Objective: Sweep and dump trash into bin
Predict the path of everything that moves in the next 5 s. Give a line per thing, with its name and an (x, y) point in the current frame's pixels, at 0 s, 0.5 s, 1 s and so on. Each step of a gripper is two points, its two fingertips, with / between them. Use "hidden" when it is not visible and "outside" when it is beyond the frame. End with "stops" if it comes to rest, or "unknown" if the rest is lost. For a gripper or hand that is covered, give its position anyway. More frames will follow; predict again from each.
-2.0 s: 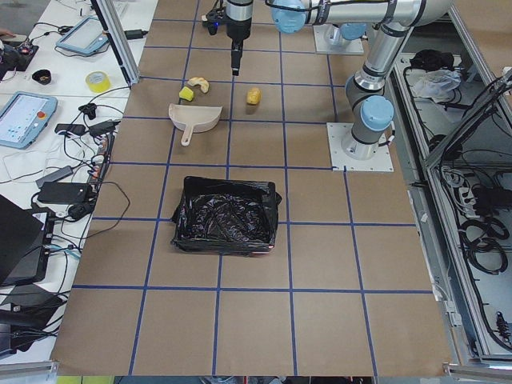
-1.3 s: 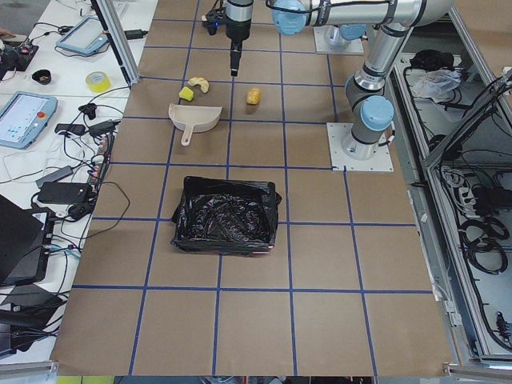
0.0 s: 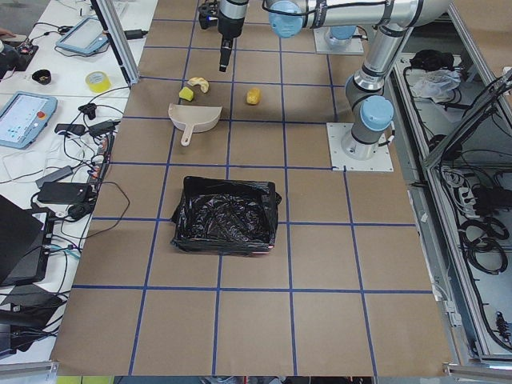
hand brush with black bristles: (222, 18) (222, 18) (222, 18) (222, 18) (222, 18) (222, 18) hidden hidden hidden (205, 16) (203, 33)
robot's left gripper: (222, 71)/(224, 55) (219, 68)/(221, 51) (216, 67)/(220, 50) (219, 67)/(222, 50) (225, 78)/(221, 60) (232, 85)/(216, 71) (235, 92)/(213, 85) (222, 96)/(198, 94) (210, 109)/(187, 108) (205, 120)/(183, 120) (201, 126)/(179, 125)
robot's right gripper: outside (239, 8)/(229, 1) (241, 11)/(231, 4) (248, 12)/(240, 6) (248, 12)/(242, 7) (245, 12)/(240, 7) (245, 12)/(241, 8) (244, 11)/(242, 9) (238, 6)/(237, 3) (230, 14)/(230, 10) (222, 32)/(222, 28)

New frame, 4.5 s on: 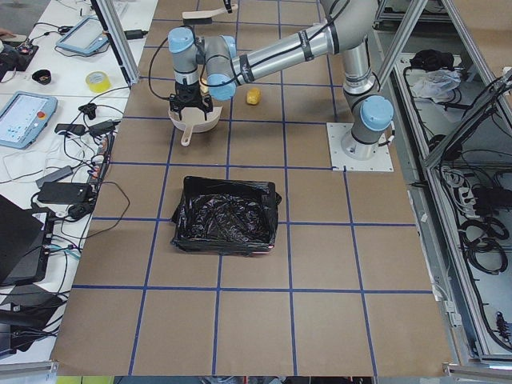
beige dustpan: (194, 119) (194, 119) (194, 119) (194, 119) (194, 119) (194, 119) (193, 119) (193, 119) (194, 119) (208, 119) (221, 120)
hand brush with black bristles: (205, 16) (203, 33) (202, 50) (205, 63) (204, 75) (200, 84) (196, 92) (193, 99) (194, 103) (216, 87) (239, 71)
robot's left gripper: (205, 120)/(183, 120) (201, 126)/(179, 125) (198, 132)/(177, 132) (200, 135)/(179, 135) (199, 136)/(186, 137) (195, 136)/(187, 135) (195, 136)/(188, 136) (195, 136)/(188, 136) (195, 136)/(187, 136) (194, 133)/(186, 133) (207, 133)/(199, 133)
robot's right gripper: (230, 14)/(230, 10) (222, 32)/(222, 28) (220, 51)/(220, 47) (222, 64)/(222, 60) (227, 76)/(227, 71) (227, 87)/(227, 83) (226, 92)/(226, 87) (228, 97)/(228, 93) (233, 95)/(232, 91) (238, 62)/(237, 58) (262, 48)/(262, 43)

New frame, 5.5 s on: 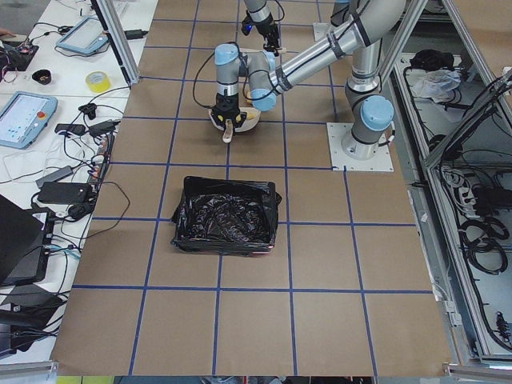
beige dustpan: (234, 120) (242, 120) (248, 119) (247, 119) (246, 119) (234, 108) (223, 100) (224, 124) (224, 148) (219, 170) (213, 192)
hand brush with black bristles: (261, 55) hidden hidden hidden (236, 88) (227, 51) (218, 16) (216, 12) (213, 7) (215, 9) (217, 12)
yellow sponge piece: (226, 118) (235, 118) (241, 118) (240, 118) (239, 118) hidden hidden hidden hidden hidden hidden
pale curved croissant piece: (244, 115) (252, 116) (257, 116) (256, 116) (255, 116) (245, 104) (236, 95) (239, 119) (243, 143) (237, 168) (230, 193)
orange-yellow bread roll: (254, 96) (254, 96) (251, 98) (241, 105) (231, 111) (218, 99) (207, 91) (205, 115) (203, 138) (199, 156) (195, 172)
robot's left gripper: (232, 135)/(225, 135) (249, 135)/(241, 135) (253, 135)/(246, 136) (253, 136)/(245, 136) (251, 135)/(243, 135) (244, 129)/(237, 129) (228, 118)/(220, 119) (218, 132)/(209, 132) (223, 176)/(213, 175) (220, 214)/(210, 212) (203, 242)/(193, 238)
robot's right gripper: (277, 57)/(278, 52) (284, 76)/(286, 72) (280, 93)/(281, 89) (269, 101)/(270, 97) (268, 89)/(268, 86) (257, 54)/(257, 50) (244, 18)/(245, 14) (235, 5)/(235, 2) (236, 3)/(236, 0) (241, 9)/(241, 6) (242, 11)/(242, 8)

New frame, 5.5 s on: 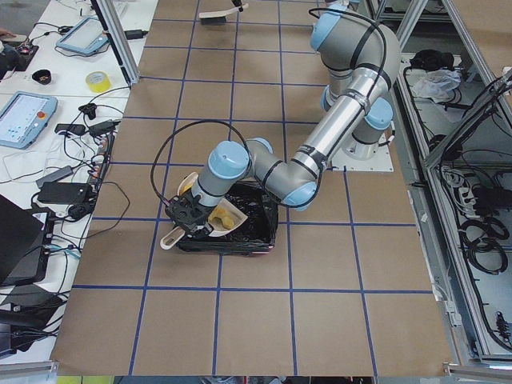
beige dustpan: (207, 213) (202, 213) (196, 213) (190, 213) (183, 210) (175, 206) (171, 199) (177, 176) (186, 146) (193, 131) (198, 119)
pale curved croissant piece: (223, 218) (231, 218) (238, 219) (252, 223) stops
orange-yellow bread roll: (190, 188) (222, 196) (252, 204) (245, 200) stops
robot's left gripper: (183, 236)/(175, 229) (168, 226)/(162, 216) (161, 217)/(156, 207) (155, 213)/(150, 202) (147, 209)/(143, 198) (142, 192)/(139, 182) (142, 186)/(138, 177) (147, 175)/(141, 166) (162, 158)/(153, 152) (181, 133)/(172, 130) (195, 135)/(187, 133)
robot's right gripper: (242, 13)/(242, 10) (242, 14)/(242, 12) (242, 16)/(242, 12) (241, 15)/(241, 11) (234, 5)/(235, 0) outside outside outside stops

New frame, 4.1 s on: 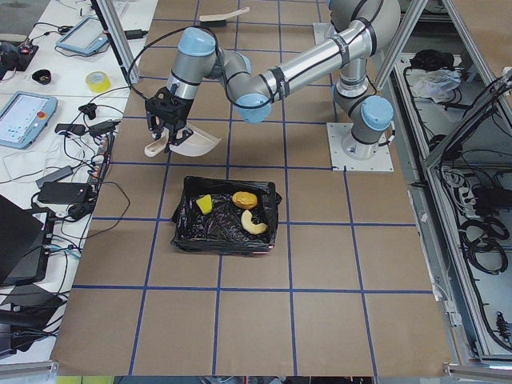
beige dustpan: (188, 141) (194, 129) (199, 118) stops
robot's left gripper: (165, 153)/(156, 148) (184, 133)/(175, 131) (196, 136)/(188, 135) (198, 141)/(191, 141) (197, 141)/(190, 140) (195, 140)/(188, 139) (196, 141)/(188, 140) (196, 137)/(189, 137) (196, 137)/(188, 136) stops

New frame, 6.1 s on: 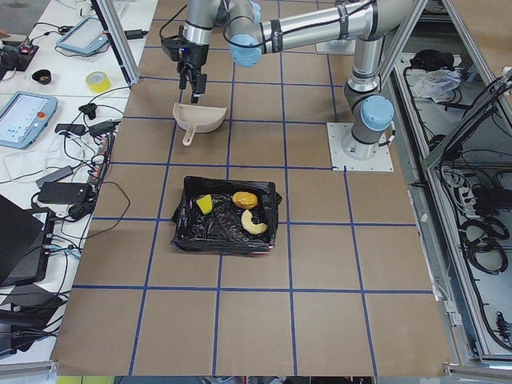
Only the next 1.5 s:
robot's left gripper: (194, 104)/(183, 91) (226, 90)/(218, 77) (233, 85)/(226, 72) (242, 72)/(239, 58)

